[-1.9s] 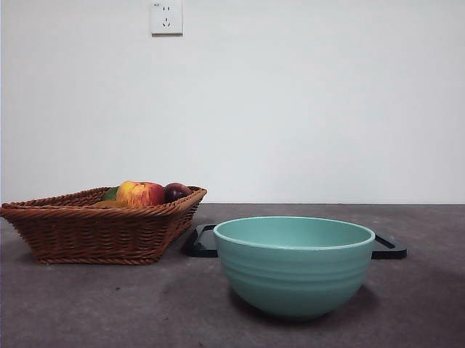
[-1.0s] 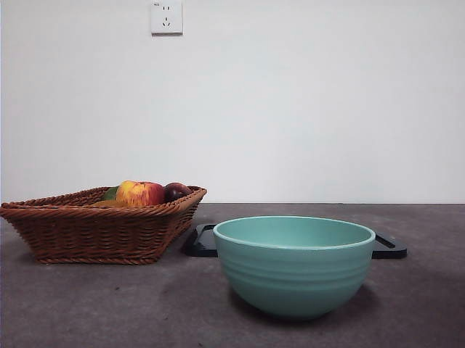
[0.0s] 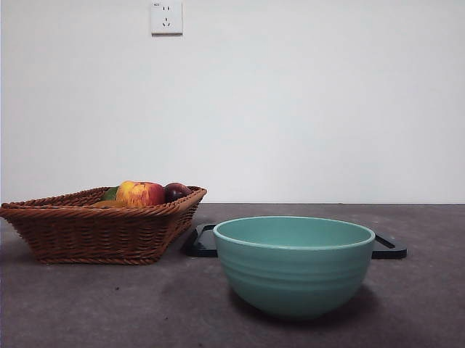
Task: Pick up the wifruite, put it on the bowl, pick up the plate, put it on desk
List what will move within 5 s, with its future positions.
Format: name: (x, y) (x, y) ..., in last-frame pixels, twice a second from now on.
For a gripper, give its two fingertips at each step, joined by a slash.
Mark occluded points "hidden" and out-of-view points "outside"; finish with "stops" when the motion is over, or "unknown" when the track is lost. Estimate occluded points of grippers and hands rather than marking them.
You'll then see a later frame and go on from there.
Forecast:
brown kiwifruit: (108, 219) (108, 219) (108, 219) (108, 219) (108, 219) (108, 219) (108, 219) (108, 219) (121, 208) (201, 142) (264, 177)
left gripper: outside outside outside outside outside (32, 104)/(90, 62) (72, 179)/(131, 168) (84, 216)/(135, 210) (102, 207)/(139, 203) (176, 136)/(223, 129) (237, 168)/(291, 169)

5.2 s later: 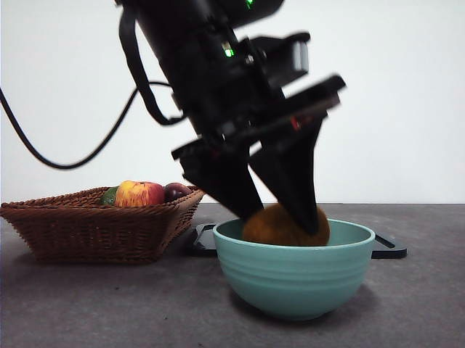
brown kiwifruit: (286, 233) (293, 264) (295, 265) (295, 265) (295, 265) (295, 265) (295, 265) (295, 265) (295, 261) (290, 242) (281, 218)
teal ribbed bowl: (294, 266) (294, 266) (294, 266) (294, 266) (294, 266) (294, 266) (294, 266) (294, 266) (295, 262) (288, 243) (279, 218)
left gripper: (259, 223)/(314, 233) (268, 249)/(316, 254) (266, 172)/(319, 162) (167, 38)/(213, 28) (103, 39)/(119, 37) (94, 58)/(97, 54) (95, 56)/(99, 53) stops
right gripper: outside outside outside outside outside outside (361, 164)/(413, 194) (342, 209)/(378, 222) (333, 234)/(349, 237) (325, 221)/(333, 223) (311, 202)/(317, 204)

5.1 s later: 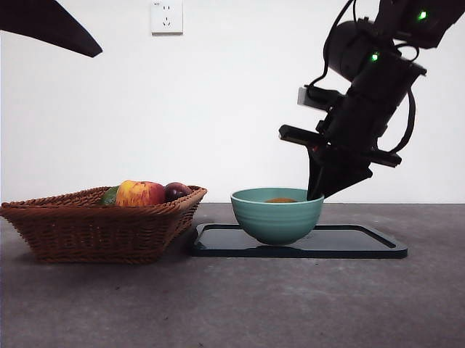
left gripper: (97, 56)/(100, 51) (96, 56)/(100, 52) (96, 56)/(100, 52) (96, 56)/(100, 52) (97, 56)/(100, 51) (102, 51)/(106, 47) (157, 51)/(178, 28) (238, 99)/(270, 78) (267, 181)/(294, 178) (274, 213)/(297, 213) (276, 216)/(296, 216)
right gripper: (309, 199)/(315, 202) (303, 200)/(321, 206) (346, 85)/(368, 93) (399, 46)/(419, 65) (429, 37)/(448, 63) (429, 38)/(448, 63) (429, 38)/(448, 63) (431, 40)/(450, 65) (442, 47)/(459, 72) (445, 49)/(462, 74) (445, 49)/(462, 74)

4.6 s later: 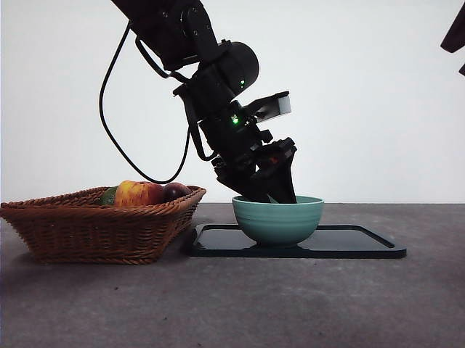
brown kiwifruit: hidden hidden hidden (282, 175) (212, 51) (135, 43) (100, 144) (102, 201) (108, 219) stops
left gripper: (275, 216)/(298, 216) (276, 216)/(296, 216) (276, 212)/(295, 212) (270, 167)/(292, 166) outside (93, 58)/(131, 56) (79, 130)/(117, 129) (87, 191)/(120, 192) (87, 191)/(127, 190) (87, 126)/(131, 106) (86, 82)/(123, 40)

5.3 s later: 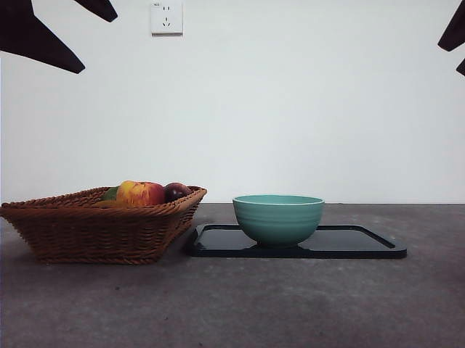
teal ribbed bowl: (278, 220) (278, 220) (278, 220) (278, 220) (278, 217) (287, 174) (324, 69) (347, 89) (312, 216) (291, 262) (282, 270)
right gripper: (442, 48)/(460, 72) (378, 45)/(419, 79) (317, 119)/(355, 134) (297, 188)/(331, 196) (305, 200)/(315, 202) (323, 156)/(329, 158) (367, 48)/(375, 51) (396, 58)/(408, 63) (352, 183)/(362, 187) (333, 229)/(343, 231) (327, 238)/(338, 240)

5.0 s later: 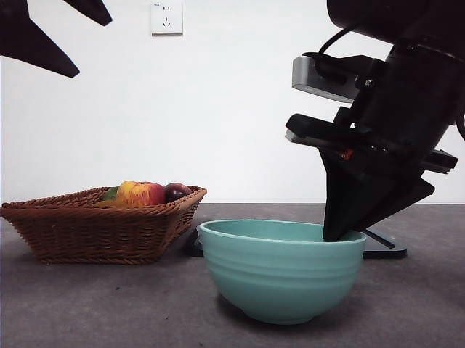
left gripper: (76, 75)/(108, 23) (74, 76)/(107, 25) (74, 76)/(107, 25) (74, 77)/(106, 25) (82, 62)/(95, 43) (85, 56)/(92, 49) (86, 56)/(92, 49) (82, 41)/(88, 35) outside outside outside
right gripper: (328, 240)/(337, 242) (307, 190)/(350, 196) (350, 76)/(395, 115) (368, 50)/(412, 102) (384, 67)/(401, 87) (384, 70)/(391, 77) stops

